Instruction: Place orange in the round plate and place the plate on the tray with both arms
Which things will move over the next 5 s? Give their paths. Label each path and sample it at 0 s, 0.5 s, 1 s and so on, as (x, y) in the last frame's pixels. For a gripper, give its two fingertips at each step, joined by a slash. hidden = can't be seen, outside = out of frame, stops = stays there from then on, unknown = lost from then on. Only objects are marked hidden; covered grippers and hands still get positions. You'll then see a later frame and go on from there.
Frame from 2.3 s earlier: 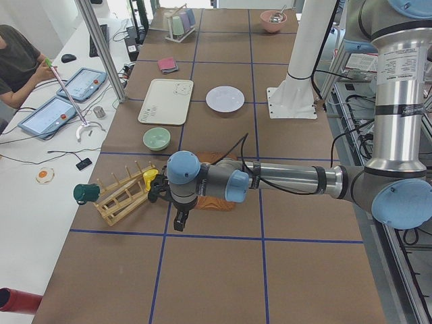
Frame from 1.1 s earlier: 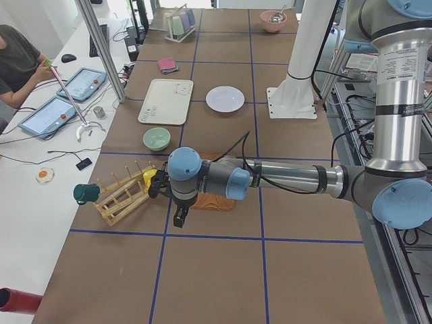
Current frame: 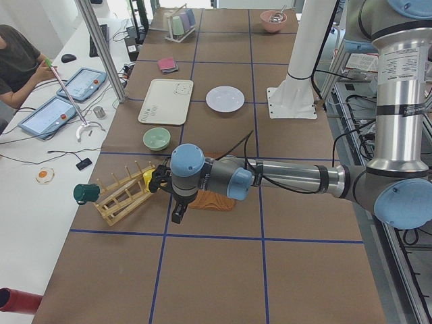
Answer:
orange: hidden hidden hidden (205, 170) (205, 170) (205, 170) (205, 170) (204, 160) (202, 137) (199, 115) (195, 101)
robot's left gripper: (179, 218)/(189, 196) (178, 216)/(189, 194) (179, 192)/(190, 173) (186, 173)/(196, 157) (196, 172)/(205, 158) (201, 172)/(209, 159) (199, 176)/(208, 163) (200, 178)/(208, 167) (203, 159)/(208, 148) (197, 122)/(200, 111) (190, 104)/(192, 95)
robot's right gripper: (212, 11)/(211, 6) (211, 11)/(210, 6) (211, 11)/(209, 6) (211, 14)/(209, 10) (211, 16)/(209, 12) (212, 17)/(209, 13) (212, 18)/(210, 14) (212, 19)/(210, 14) (210, 19)/(207, 15) (208, 22)/(203, 17) (209, 26)/(203, 22)

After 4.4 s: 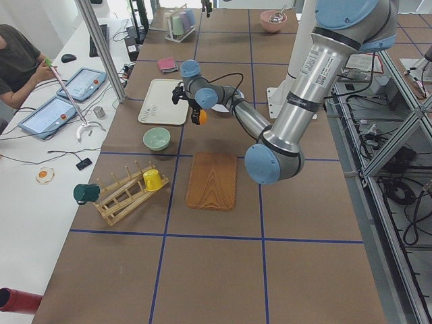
orange: (200, 117) (195, 103) (196, 93) (208, 96) (219, 98) (226, 99) stops
robot's left gripper: (197, 125)/(200, 114) (190, 106)/(192, 97) (198, 97)/(199, 88) (218, 101)/(219, 92) (224, 103)/(225, 94) (225, 103)/(226, 92) (216, 105)/(219, 93) (195, 133)/(204, 120) (175, 156)/(188, 143) (170, 163)/(183, 149) (170, 164)/(183, 150)
robot's right gripper: (208, 21)/(203, 17) (209, 26)/(202, 22) (210, 29)/(203, 25) (210, 31)/(203, 28) (210, 32)/(203, 29) (210, 34)/(203, 30) (205, 40)/(201, 36) (205, 60)/(205, 58) (220, 76)/(222, 77) (227, 76)/(231, 81) (227, 77)/(232, 84)

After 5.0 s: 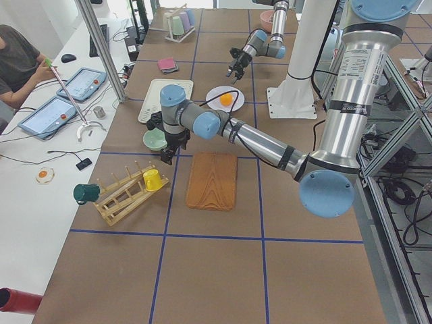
orange: (226, 99) (226, 99) (224, 99) (221, 99) (218, 99) (200, 96) (182, 93) (166, 90) (165, 94) stops
white round plate: (225, 99) (225, 99) (225, 99) (224, 98) (224, 98) (207, 95) (191, 91) (176, 89) (173, 92) (171, 95) (171, 96)
robot's left gripper: (170, 164)/(183, 150) (170, 163)/(183, 149) (171, 162)/(184, 148) (171, 161)/(184, 147) (171, 161)/(184, 147) (171, 161)/(184, 147) (171, 161)/(184, 147) (171, 160)/(184, 145) (170, 160)/(183, 146) (167, 163)/(181, 149) (159, 176)/(176, 163)
robot's right gripper: (227, 77)/(232, 84) (228, 80)/(233, 86) (227, 84)/(231, 90) (228, 87)/(231, 90) (230, 88)/(230, 88) (223, 81)/(224, 82) (203, 73)/(203, 74) (183, 81)/(183, 82) (181, 88)/(181, 89) (181, 89)/(181, 89) (181, 85)/(183, 88)

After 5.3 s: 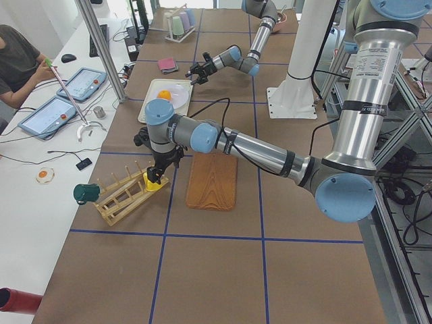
robot's left gripper: (159, 183)/(176, 168) (160, 184)/(177, 169) (160, 184)/(177, 169) (160, 184)/(177, 169) (162, 187)/(178, 172) (163, 205)/(179, 187) (168, 222)/(181, 200) (167, 222)/(180, 200) (167, 221)/(180, 200) (166, 220)/(179, 199) (166, 218)/(177, 196)
robot's right gripper: (186, 77)/(190, 84) (200, 63)/(205, 70) (202, 46)/(202, 47) (204, 28)/(199, 25) (210, 20)/(204, 15) (214, 12)/(207, 8) (215, 9)/(209, 5) (214, 8)/(208, 4) (212, 7)/(207, 3) stops

